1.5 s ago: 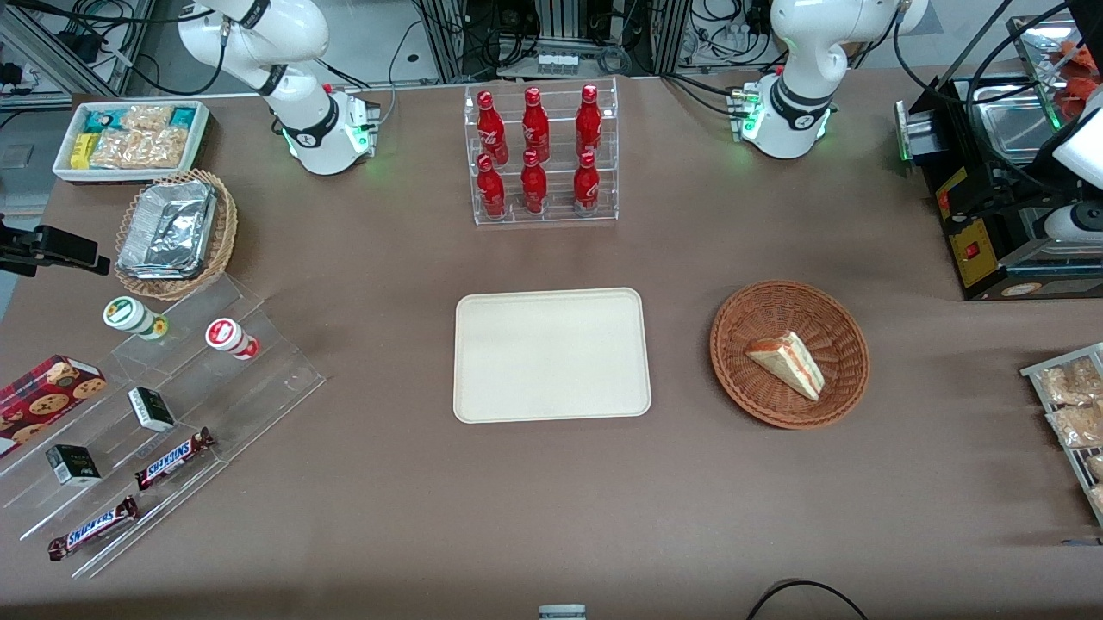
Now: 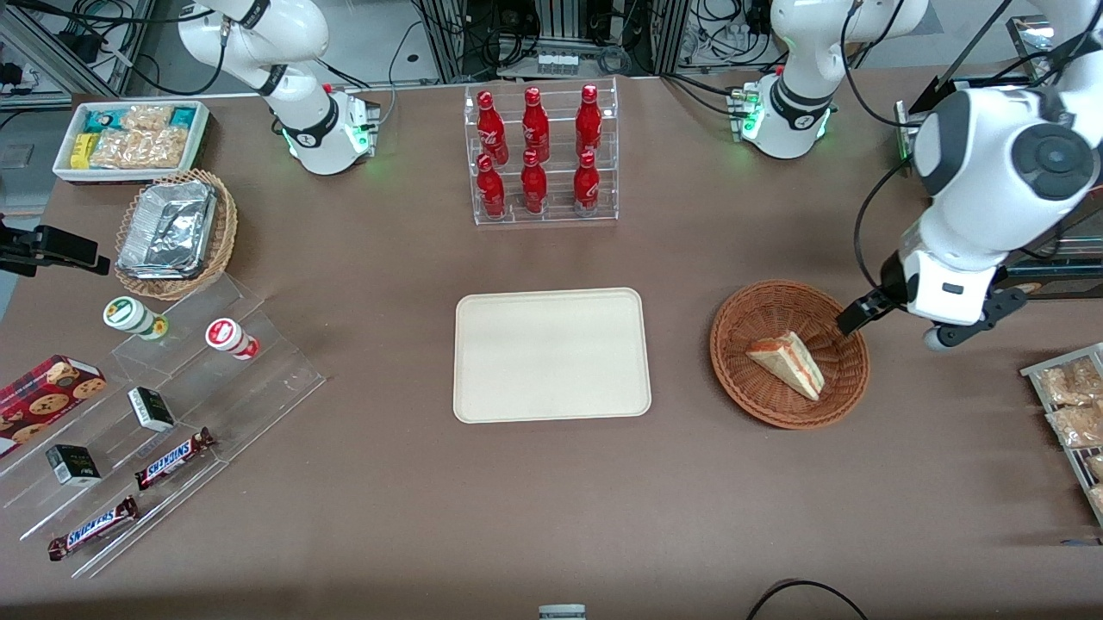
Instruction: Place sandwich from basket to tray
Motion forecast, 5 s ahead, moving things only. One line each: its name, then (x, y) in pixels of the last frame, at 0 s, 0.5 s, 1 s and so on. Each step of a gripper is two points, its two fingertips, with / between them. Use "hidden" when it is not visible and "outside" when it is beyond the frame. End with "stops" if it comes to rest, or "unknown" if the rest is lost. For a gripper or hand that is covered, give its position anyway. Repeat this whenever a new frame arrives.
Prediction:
triangular sandwich: (788, 363) (788, 363) (788, 363) (788, 363) (788, 363) (772, 360) (746, 355) (695, 354) (589, 361) (555, 353) (544, 350)
gripper: (845, 330)/(891, 303) (814, 340)/(846, 306) (788, 355)/(815, 321) (781, 358)/(807, 324) (771, 372)/(795, 340) (781, 369)/(791, 356) (791, 348)/(797, 342) (680, 325)/(688, 321) (569, 330)/(578, 329) (546, 324)/(554, 323) (536, 328)/(544, 328)

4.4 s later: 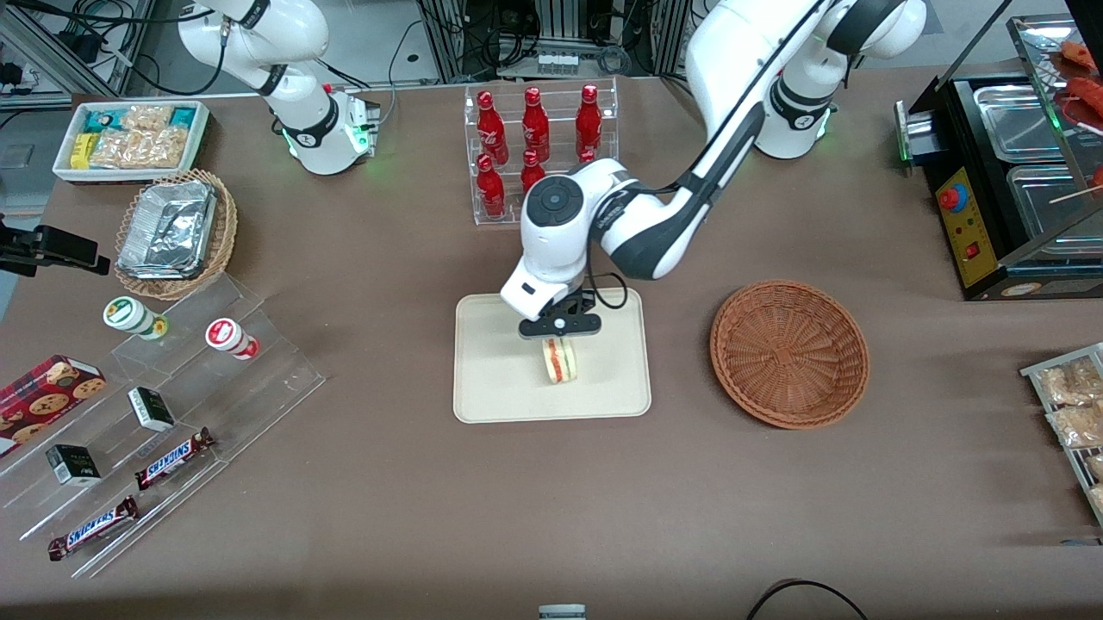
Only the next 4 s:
gripper: (551, 325)/(559, 324) (538, 328)/(546, 328) (534, 330)/(547, 329) (523, 319)/(570, 312) (587, 305)/(641, 285) (722, 269)/(785, 250) (850, 243)/(923, 235) (942, 206)/(1022, 207) (963, 205)/(1042, 205)

